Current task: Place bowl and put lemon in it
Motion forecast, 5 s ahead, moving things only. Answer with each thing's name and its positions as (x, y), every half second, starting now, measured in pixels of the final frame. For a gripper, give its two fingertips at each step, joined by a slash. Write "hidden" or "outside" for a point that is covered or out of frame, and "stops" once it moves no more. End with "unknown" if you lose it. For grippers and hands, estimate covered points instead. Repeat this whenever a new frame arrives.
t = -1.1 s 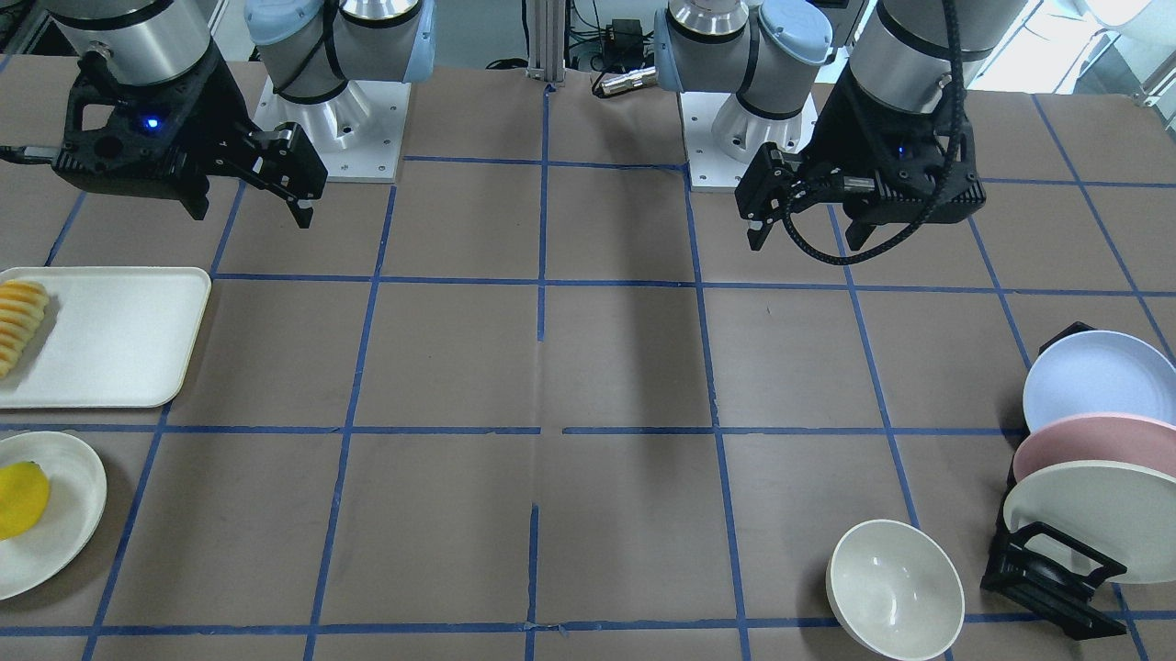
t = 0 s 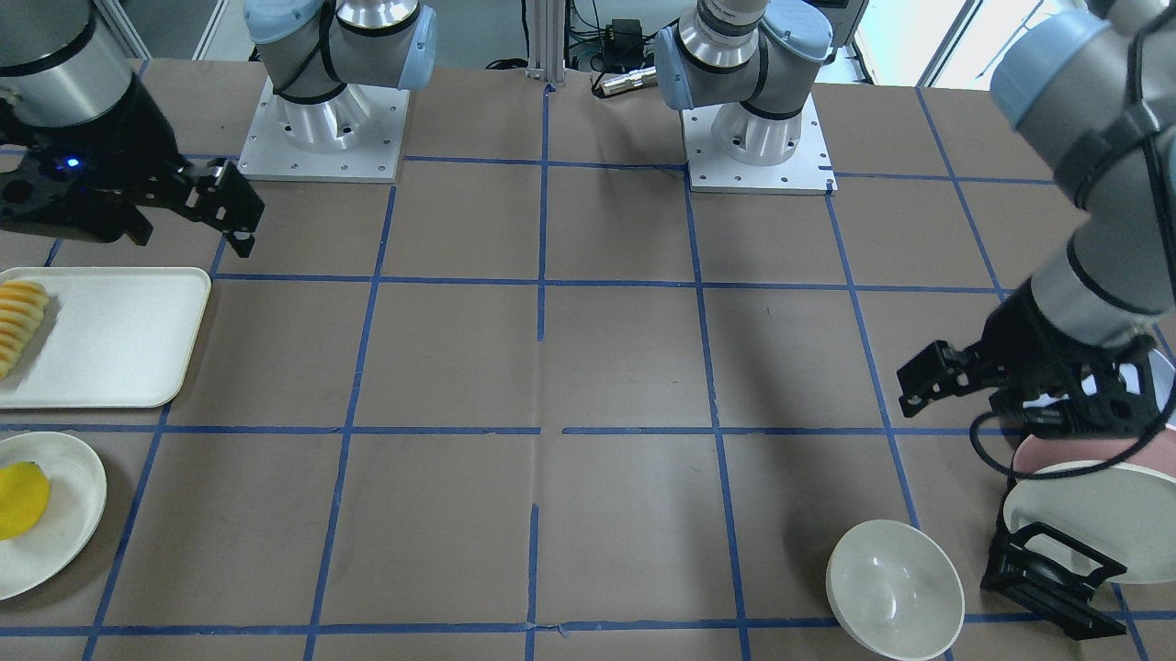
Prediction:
white bowl: (895, 589) (895, 589) (895, 589) (891, 587) (878, 580) (803, 546) (689, 497) (575, 449) (554, 437) (547, 431) (539, 425)
yellow lemon: (17, 499) (17, 499) (17, 499) (17, 499) (17, 499) (13, 492) (8, 479) (3, 466) (64, 454) (135, 443) (205, 431)
robot's left gripper: (988, 415)/(907, 416) (991, 529)/(917, 529) (971, 577)/(901, 571) (938, 582)/(895, 579) (919, 581)/(919, 581) (869, 557)/(869, 557) (689, 504)/(689, 504) (612, 451)/(612, 451) (588, 423)/(588, 423) (583, 423)/(583, 423) (603, 429)/(587, 429)
robot's right gripper: (230, 258)/(136, 246) (116, 319)/(21, 306) (62, 401)/outside (4, 464)/outside (22, 498)/outside (42, 507)/outside (48, 506)/outside (18, 481)/outside (40, 455)/outside (129, 435)/(68, 428) (246, 423)/(187, 415)

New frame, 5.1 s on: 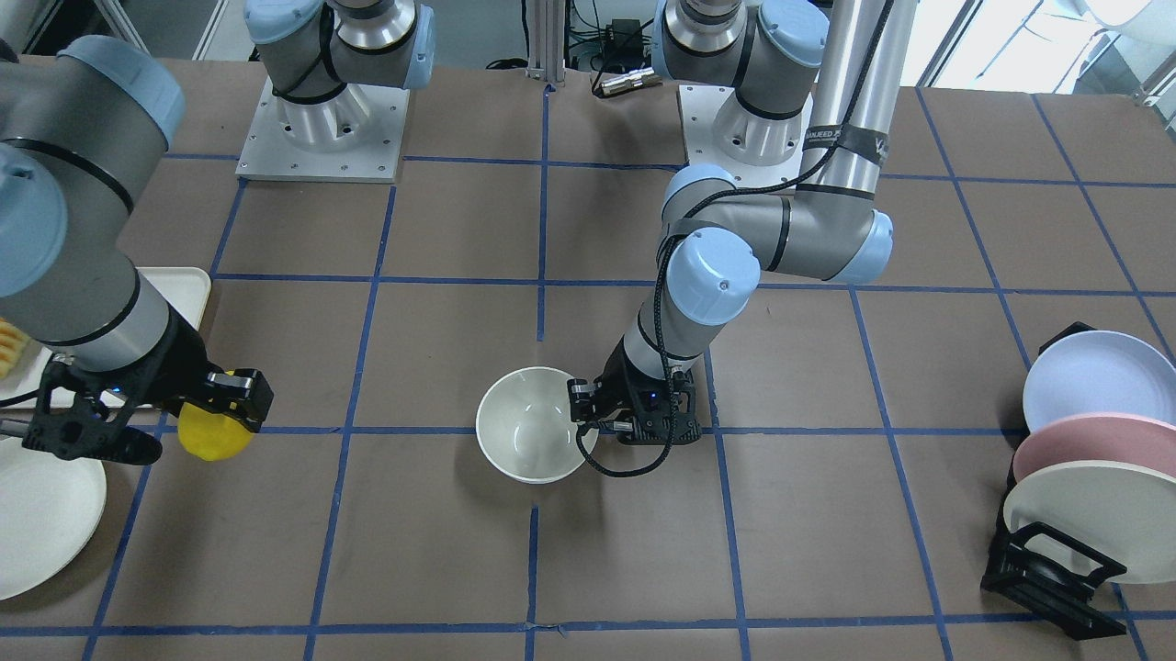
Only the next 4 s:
yellow lemon: (215, 430) (321, 431) (427, 432) (511, 434) (531, 436) stops
robot's left gripper: (609, 428)/(586, 428) (697, 395)/(627, 394) (806, 310)/(726, 310) (836, 260)/(750, 259) (843, 250)/(755, 250) (846, 246)/(758, 246) (859, 246)/(769, 246) stops
robot's right gripper: (259, 422)/(200, 414) (350, 412)/(293, 405) (465, 415)/(411, 412) (546, 429)/(495, 427) (562, 436)/(513, 434) (559, 436)/(512, 434) (557, 434)/(511, 431) (565, 432)/(496, 427) (517, 406)/(439, 399)

